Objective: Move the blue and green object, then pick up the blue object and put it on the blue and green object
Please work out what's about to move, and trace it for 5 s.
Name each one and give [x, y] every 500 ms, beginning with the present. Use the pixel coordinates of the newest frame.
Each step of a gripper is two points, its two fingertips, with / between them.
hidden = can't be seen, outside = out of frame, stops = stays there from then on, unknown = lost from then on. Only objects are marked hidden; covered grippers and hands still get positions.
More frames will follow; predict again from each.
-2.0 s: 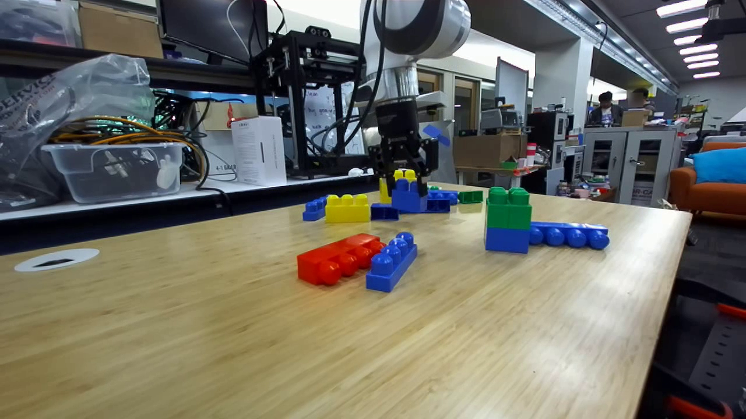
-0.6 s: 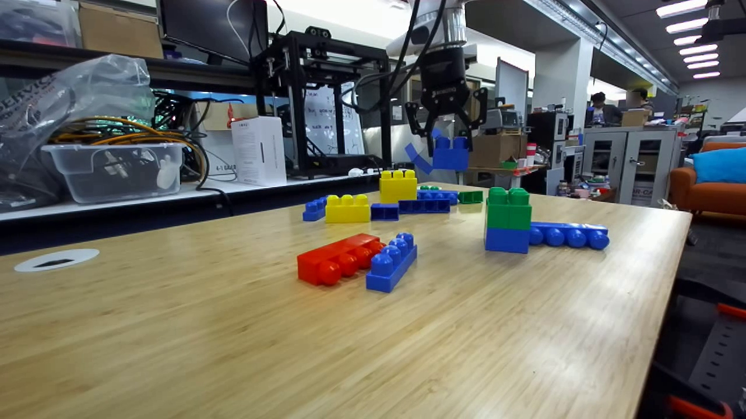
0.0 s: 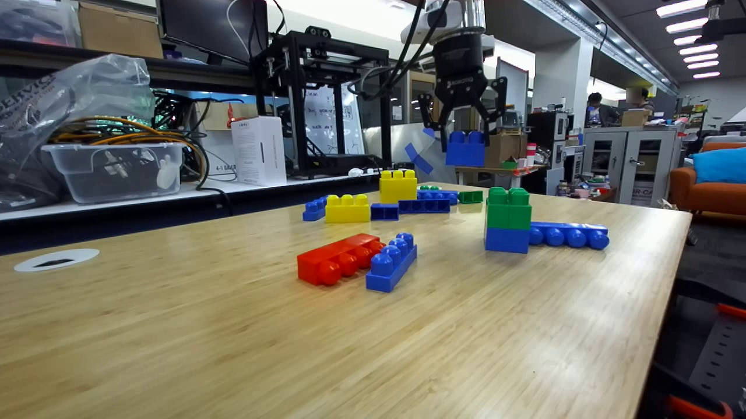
blue square block: [466, 150] [469, 151] [472, 150] [476, 138] [498, 148] [521, 158] [518, 160] [514, 163] [516, 168] [515, 172] [514, 175]
gripper: [446, 151]/[484, 146] [453, 152]/[491, 148] [453, 152]/[491, 148] [457, 137]/[495, 132] [480, 141]/[520, 135] [500, 160]/[542, 152] [497, 162]/[540, 156] [493, 163]/[535, 159] [495, 168]/[537, 163] [494, 173]/[536, 168] [492, 178]/[533, 173]

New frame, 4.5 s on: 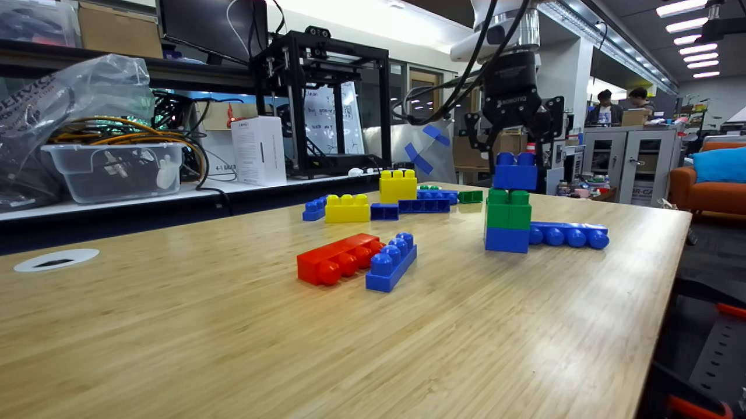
gripper: [494, 173]/[536, 168] [492, 179]/[533, 174] [491, 181]/[531, 175] [490, 181]/[530, 175] [490, 182]/[530, 177] [486, 183]/[532, 177] [476, 173]/[529, 166] [471, 117]/[525, 113] [484, 94]/[533, 91] [503, 110]/[522, 108] [513, 134]/[513, 134]

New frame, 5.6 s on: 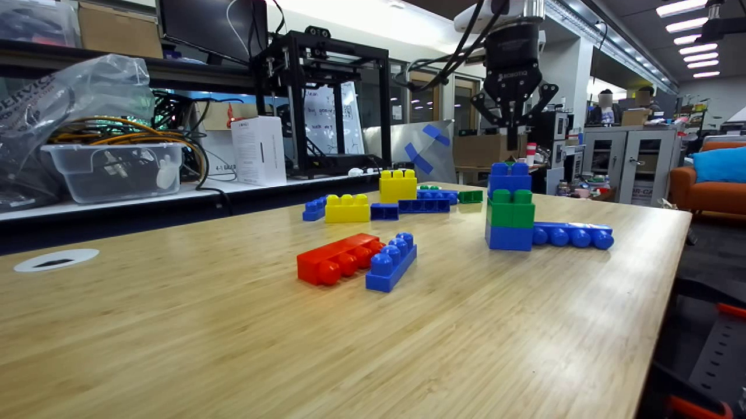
gripper: [511, 149]/[511, 149] [511, 159]/[511, 159] [509, 163]/[509, 163] [508, 163]/[509, 163] [488, 124]/[488, 124] [474, 110]/[496, 110] [464, 102]/[514, 100] [456, 106]/[499, 102] [458, 108]/[488, 98] [463, 109]/[477, 100] [465, 115]/[464, 108]

